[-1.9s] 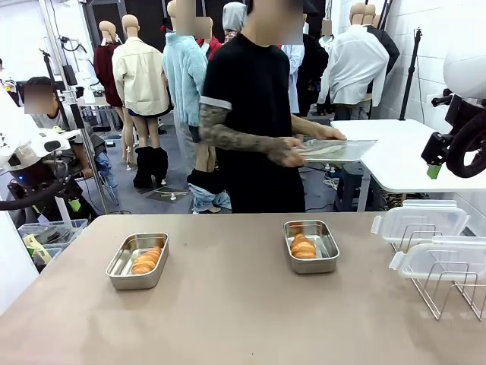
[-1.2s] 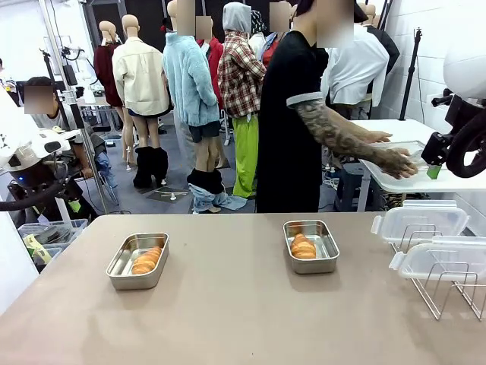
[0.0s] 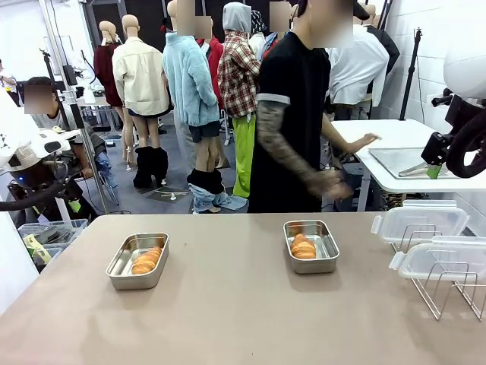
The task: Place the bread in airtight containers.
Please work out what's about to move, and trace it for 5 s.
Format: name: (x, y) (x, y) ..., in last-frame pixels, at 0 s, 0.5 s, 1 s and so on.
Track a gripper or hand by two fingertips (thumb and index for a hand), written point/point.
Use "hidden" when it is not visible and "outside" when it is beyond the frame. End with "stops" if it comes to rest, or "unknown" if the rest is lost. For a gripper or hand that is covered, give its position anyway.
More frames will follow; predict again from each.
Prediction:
hand on the left: (343, 176)/(352, 192) (218, 212)/(214, 221) (196, 212)/(193, 221) (191, 213)/(188, 222) (194, 212)/(191, 222) (210, 213)/(207, 223) stops
hand on the right: (366, 142)/(380, 138) (313, 212)/(320, 217) (282, 211)/(289, 220) (276, 212)/(283, 221) (279, 212)/(286, 221) (292, 214)/(298, 222) stops
robot's right gripper: (474, 172)/(432, 177) (474, 172)/(432, 177) (474, 172)/(432, 177) (474, 172)/(432, 177) (474, 172)/(433, 178) (467, 180)/(447, 204) (443, 218)/(455, 244) (437, 221)/(454, 246) (435, 226)/(450, 251) (433, 235)/(448, 258) (433, 242)/(440, 253)

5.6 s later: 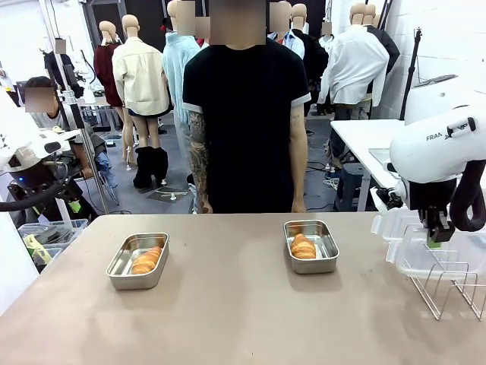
clear plastic lid: (439, 252) (437, 252) (431, 232) (399, 165) (327, 124) (308, 127) (307, 125) (299, 137) (266, 140) (233, 143) (221, 146)
hand on the left: (212, 212)/(208, 223) (212, 212)/(208, 223) (212, 212)/(208, 223) (224, 203)/(220, 215) (258, 164)/(263, 180) (276, 139)/(293, 143) (275, 139)/(292, 141) (276, 151)/(291, 170) (244, 148)/(261, 162) (212, 146)/(232, 154) (200, 146)/(220, 153)
hand on the right: (292, 214)/(299, 222) (292, 214)/(299, 222) (292, 214)/(299, 222) (303, 205)/(310, 215) (336, 166)/(336, 182) (332, 127)/(323, 132) (330, 125)/(320, 130) (321, 128)/(314, 134) (286, 133)/(279, 141) (251, 139)/(243, 148) (239, 142)/(229, 153)
robot's right gripper: (433, 246)/(435, 248) (433, 246)/(434, 247) (425, 222)/(426, 224) (394, 150)/(395, 152) (311, 121)/(312, 123) (302, 125)/(303, 126) (301, 122)/(304, 126) (312, 109)/(324, 126) (376, 116)/(391, 136) (410, 146)/(424, 163) (421, 163)/(436, 179)

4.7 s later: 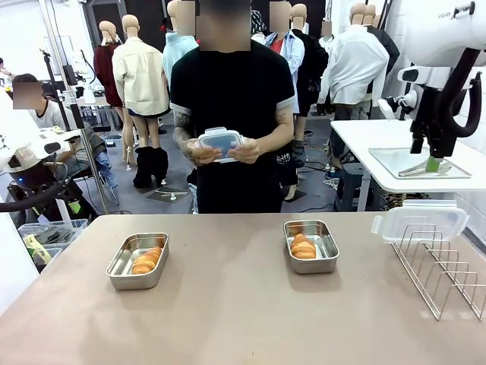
clear plastic lid: (220, 144) (221, 148) (222, 153) (252, 172) (289, 195) (298, 212) (307, 229) (312, 239) stops
hand on the left: (200, 144)/(220, 151) (201, 147)/(221, 155) (202, 150)/(221, 159) (234, 169)/(240, 178) (274, 192)/(263, 202) (281, 210)/(272, 220) (289, 227)/(281, 239) (301, 240)/(295, 254) (322, 248)/(318, 263) (310, 235)/(309, 253) (235, 189)/(242, 209)
hand on the right: (237, 141)/(229, 151) (240, 143)/(230, 154) (242, 146)/(231, 158) (271, 166)/(271, 175) (307, 191)/(322, 196) (315, 207)/(328, 211) (323, 224)/(334, 226) (323, 231)/(331, 233) (312, 225)/(317, 230) (307, 220)/(313, 225) (294, 207)/(304, 209)

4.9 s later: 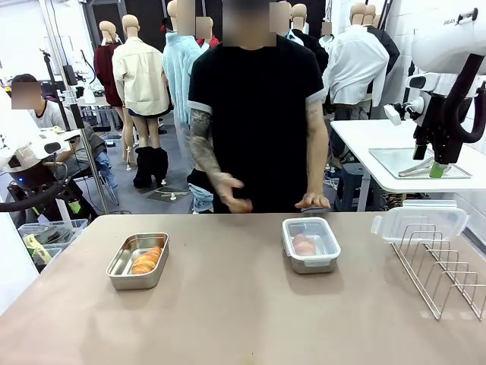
hand on the left: (243, 185)/(251, 206) (205, 208)/(203, 219) (197, 213)/(193, 222) (197, 212)/(193, 222) (205, 213)/(200, 223) (212, 212)/(208, 223) stops
hand on the right: (296, 206)/(307, 207) (284, 211)/(291, 218) (282, 212)/(288, 221) (282, 212)/(289, 221) (288, 212)/(295, 221) (293, 213)/(300, 222) stops
robot's right gripper: (419, 161)/(434, 177) (419, 161)/(434, 177) (419, 161)/(434, 177) (419, 161)/(434, 177) (414, 172)/(429, 187) (411, 194)/(425, 208) (411, 196)/(423, 213) (410, 205)/(423, 221) (411, 209)/(418, 218) (413, 214)/(414, 215) (413, 214)/(414, 215)

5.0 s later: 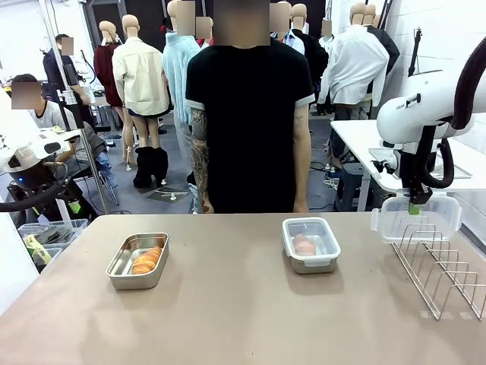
clear plastic lid: (418, 218) (418, 212) (404, 157) (347, 132) (323, 125) (324, 126) (317, 136) (296, 147) (238, 153) (210, 157) (209, 160)
hand on the left: (213, 212)/(209, 223) (213, 212)/(209, 223) (213, 212)/(209, 223) (222, 211)/(215, 220) (292, 131)/(312, 141) (293, 132)/(311, 135) (287, 143)/(303, 153) (270, 150)/(283, 167) (220, 135)/(235, 148) (191, 152)/(211, 162) (189, 154)/(210, 164)
hand on the right: (294, 213)/(301, 222) (294, 213)/(301, 222) (294, 213)/(301, 222) (296, 211)/(306, 219) (348, 129)/(361, 134) (345, 127)/(355, 131) (339, 133)/(341, 138) (320, 140)/(313, 144) (258, 141)/(250, 136) (233, 153)/(227, 161) (230, 157)/(224, 165)
robot's right gripper: (413, 214)/(414, 215) (413, 207)/(415, 208) (399, 150)/(401, 151) (343, 122)/(344, 124) (324, 118)/(324, 120) (324, 120)/(325, 122) (325, 115)/(329, 124) (330, 106)/(340, 125) (379, 116)/(396, 135) (422, 145)/(442, 161) (423, 152)/(443, 167)

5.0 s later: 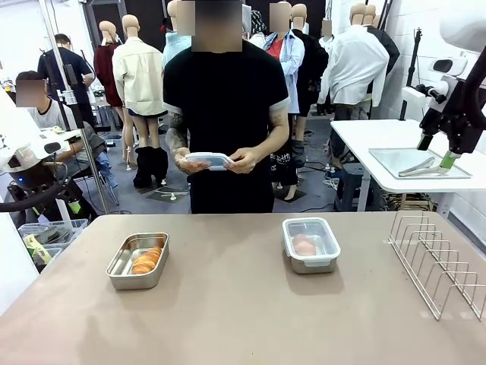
clear plastic lid: (209, 160) (201, 161) (197, 179) (143, 231) (137, 253) stops
hand on the left: (189, 154)/(210, 164) (184, 156)/(204, 166) (187, 174)/(178, 183) (128, 226)/(109, 231) (124, 248)/(102, 255) (123, 250)/(108, 256) (131, 245)/(118, 252) (141, 238)/(131, 246) (151, 231)/(143, 240) (164, 225)/(157, 234) (178, 218)/(172, 227)
hand on the right: (230, 157)/(224, 165) (221, 158)/(218, 167) (216, 176)/(221, 182) (161, 226)/(176, 235) (154, 246)/(172, 254) (155, 248)/(168, 260) (148, 251)/(157, 269) (139, 254)/(144, 278) (130, 258)/(131, 287) (181, 242)/(185, 263) (232, 226)/(238, 240)

